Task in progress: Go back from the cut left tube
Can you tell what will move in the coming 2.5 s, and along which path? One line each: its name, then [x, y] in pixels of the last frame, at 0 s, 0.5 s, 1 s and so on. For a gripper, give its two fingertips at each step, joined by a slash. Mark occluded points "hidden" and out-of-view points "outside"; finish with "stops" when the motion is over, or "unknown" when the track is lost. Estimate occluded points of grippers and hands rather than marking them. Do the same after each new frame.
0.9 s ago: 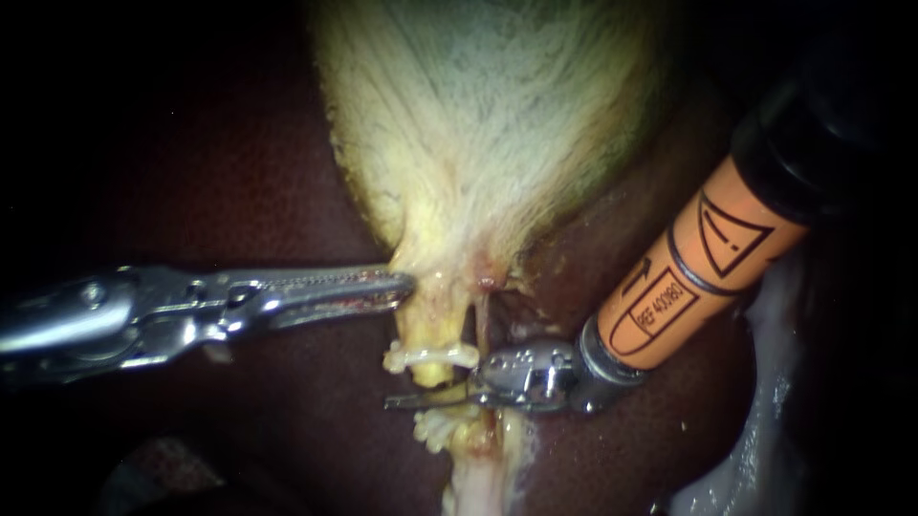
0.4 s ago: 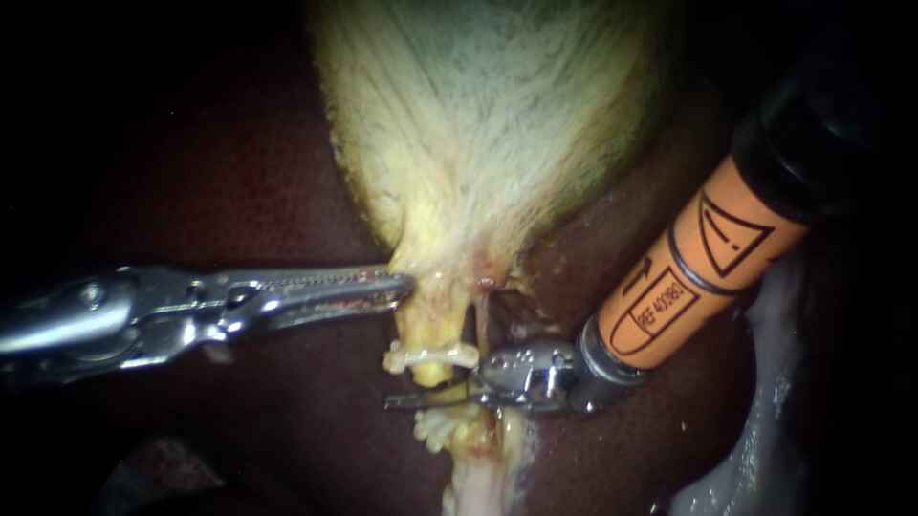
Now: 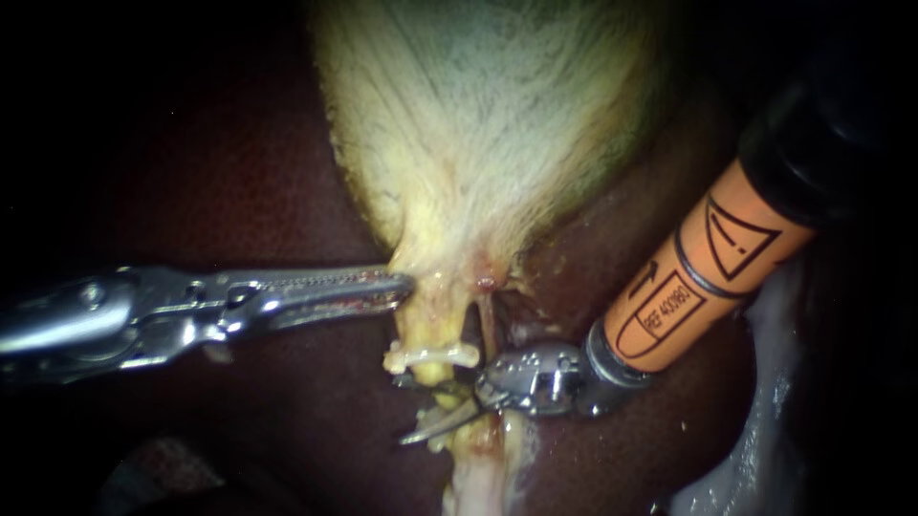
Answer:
yellow tube with white clip: [433, 333] [433, 333] [433, 333] [433, 333] [466, 334] [466, 334]
left gripper: [413, 280]/[407, 294] [413, 280]/[407, 294] [413, 278]/[407, 294] [415, 280]/[409, 294] [466, 288]/[460, 302] [468, 280]/[462, 297]
right gripper: [394, 380]/[400, 441] [436, 387]/[443, 451] [536, 331]/[555, 404] [575, 285]/[592, 365] stops

